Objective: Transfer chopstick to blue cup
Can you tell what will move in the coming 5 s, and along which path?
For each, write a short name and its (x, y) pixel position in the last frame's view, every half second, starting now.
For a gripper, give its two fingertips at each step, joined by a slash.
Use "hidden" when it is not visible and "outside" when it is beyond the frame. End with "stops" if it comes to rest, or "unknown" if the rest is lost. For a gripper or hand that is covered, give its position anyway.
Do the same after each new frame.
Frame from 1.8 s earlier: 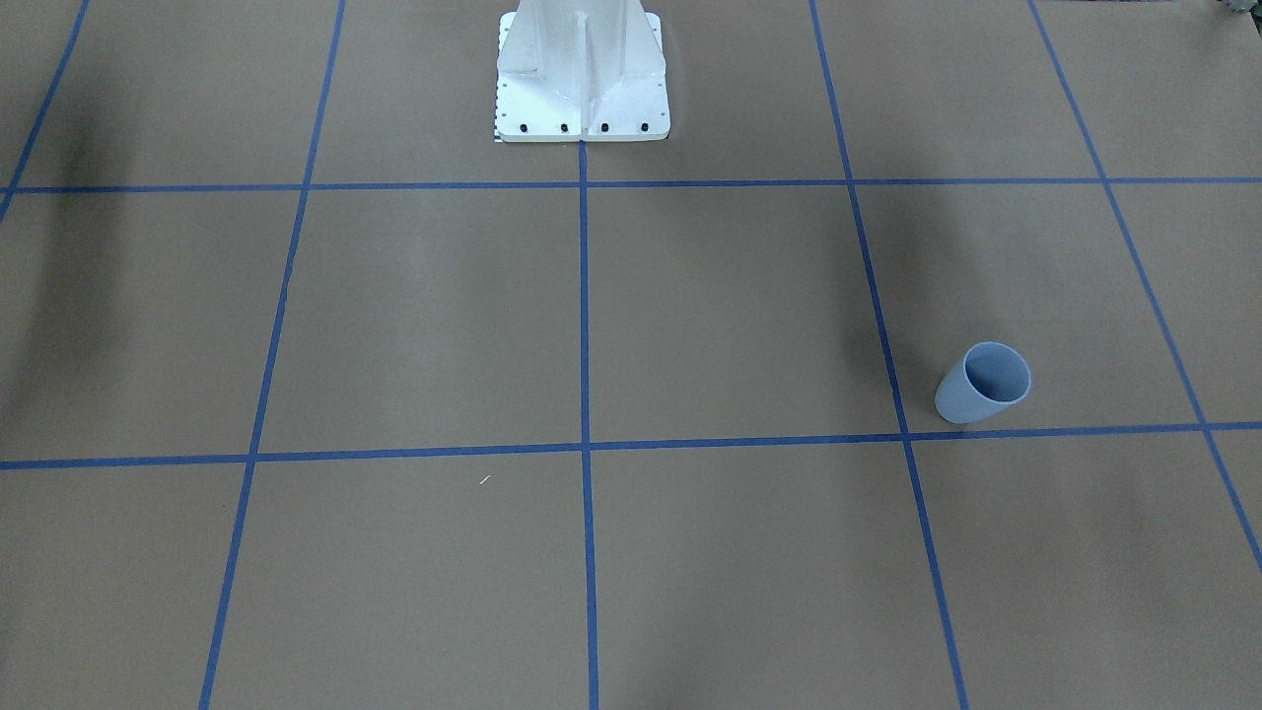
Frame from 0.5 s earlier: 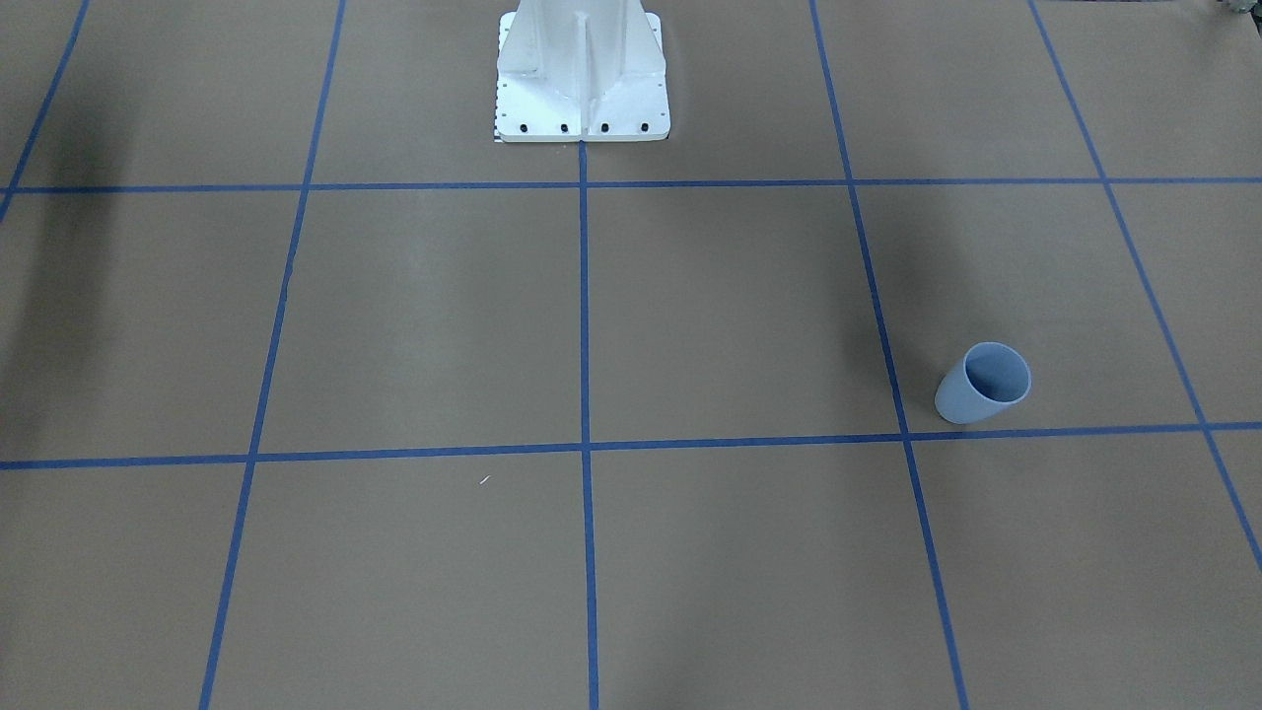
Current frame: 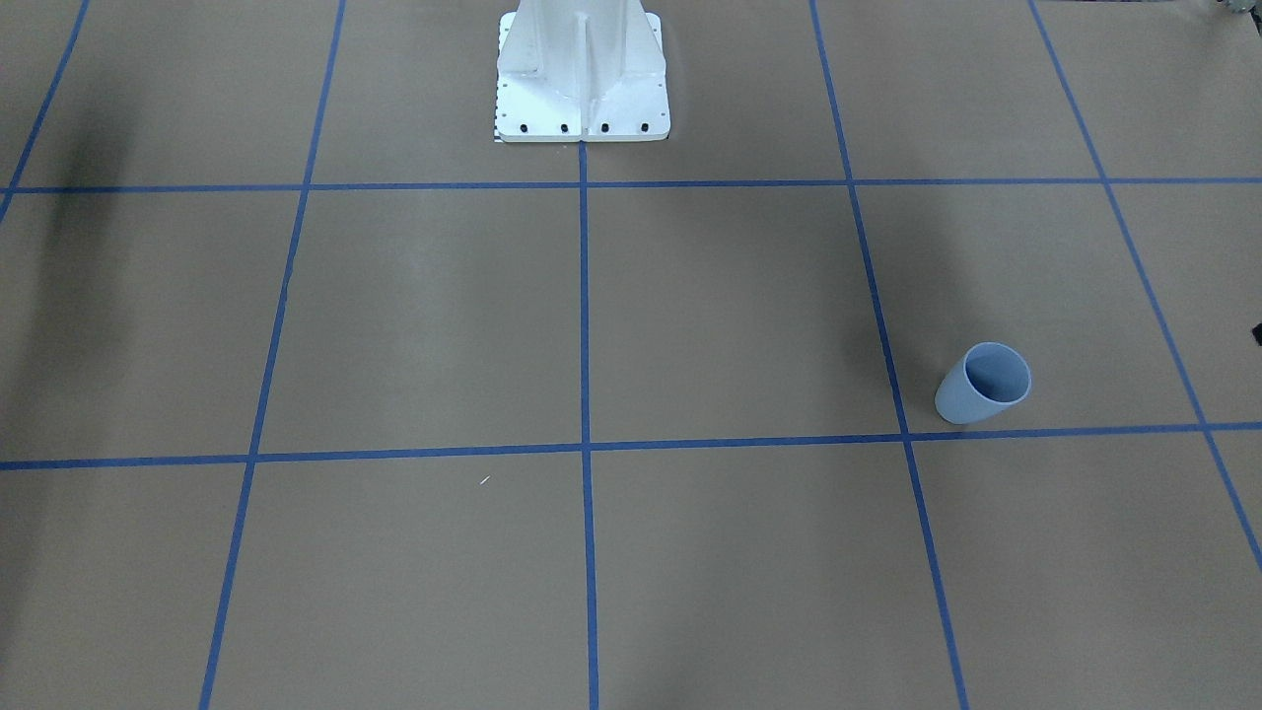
blue cup: (982, 383) (982, 383) (975, 379) (957, 370) (887, 353) (751, 325) (664, 306) (622, 295) (582, 284) stops
robot's left gripper: outside (1118, 368)/(1047, 363) (1057, 369)/(990, 367) (1008, 377)/(987, 376) (954, 367)/(951, 367) (807, 341)/(804, 341) (647, 289)/(644, 290) (605, 282)/(602, 282) (627, 275)/(580, 276) (807, 315)/(728, 308) (1140, 371)/(1054, 348)
robot's right gripper: outside (80, 285)/outside (105, 291)/(22, 291) (110, 292)/(27, 292) (111, 292)/(28, 292) (111, 291)/(28, 292) (112, 291)/(29, 292) (112, 292)/(29, 292) (107, 292)/(24, 292) (13, 274)/outside outside

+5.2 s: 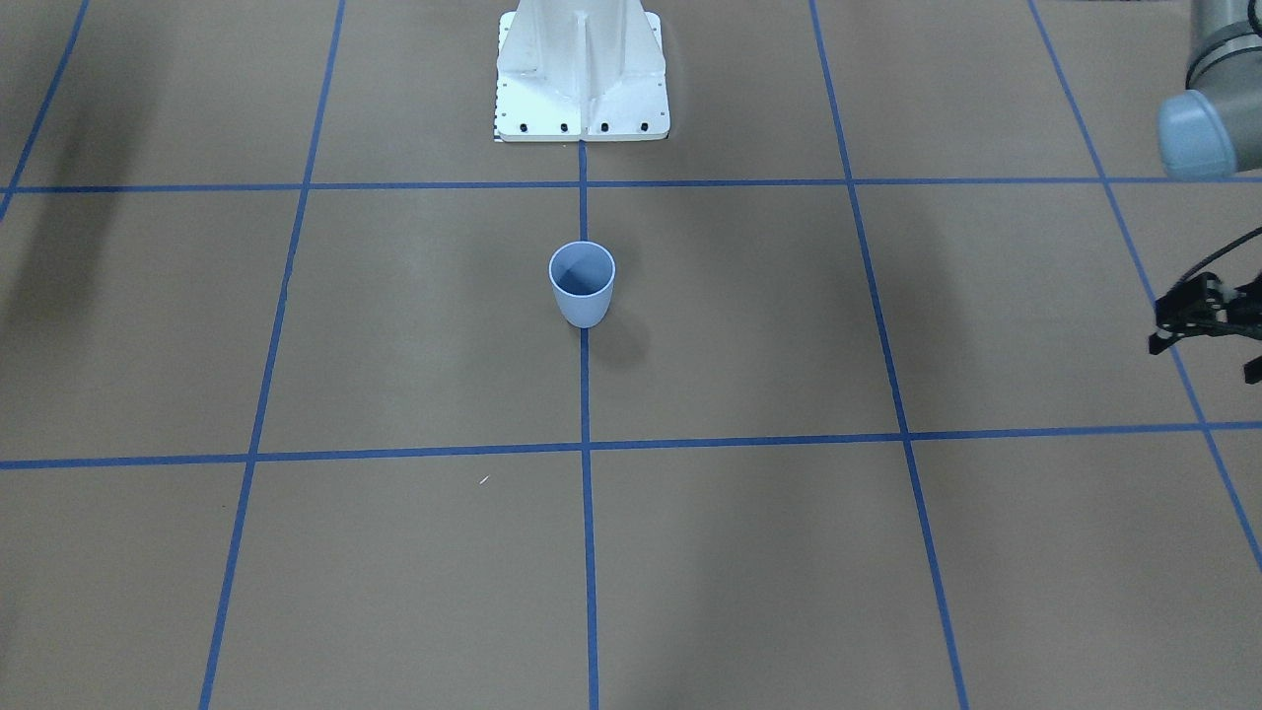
robot's left gripper: (1244, 377)/(1155, 351) outside/(1239, 347) stops

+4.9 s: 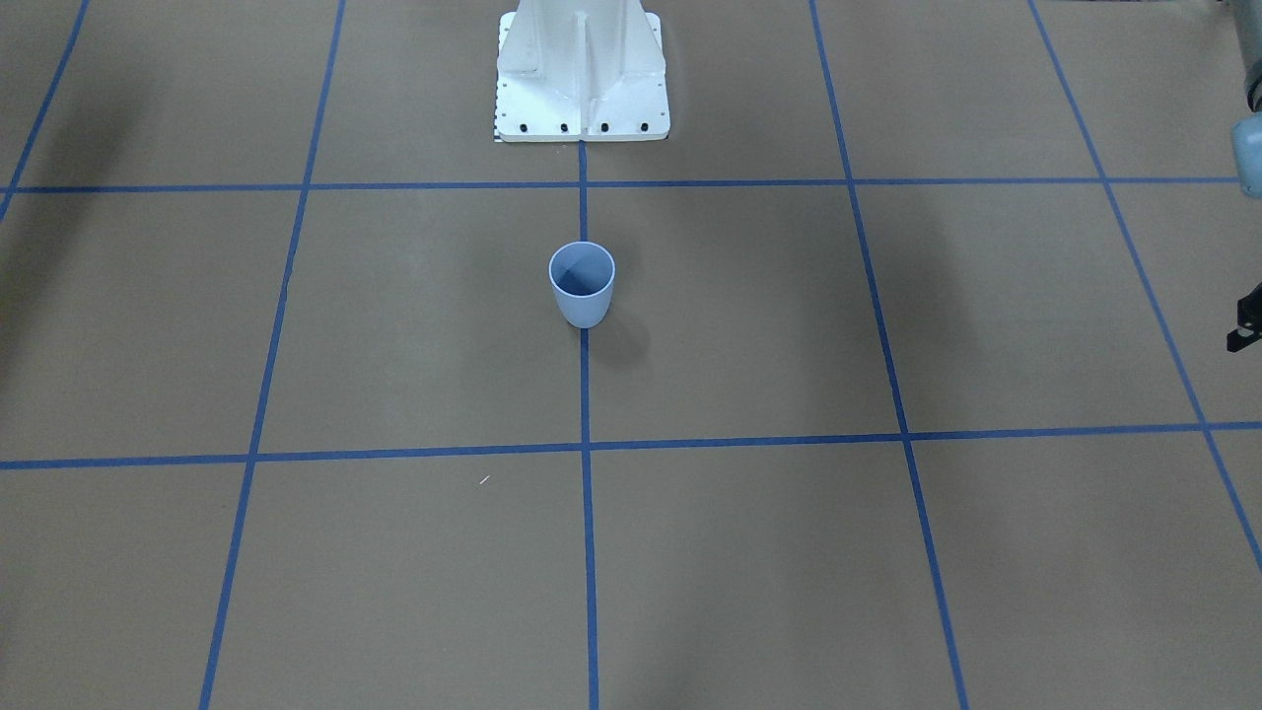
pink chopstick: hidden hidden hidden hidden (406, 240) (499, 249) (527, 258) (537, 267) (548, 276) stops
robot's left gripper: outside/(1240, 346) outside outside outside outside outside outside outside outside outside outside
robot's right gripper: outside outside outside (149, 233)/(143, 232) (411, 235)/(404, 234) (504, 249)/(497, 247) (532, 254)/(526, 253) (553, 244)/(508, 235) (416, 265)/(316, 256) (5, 295)/outside outside

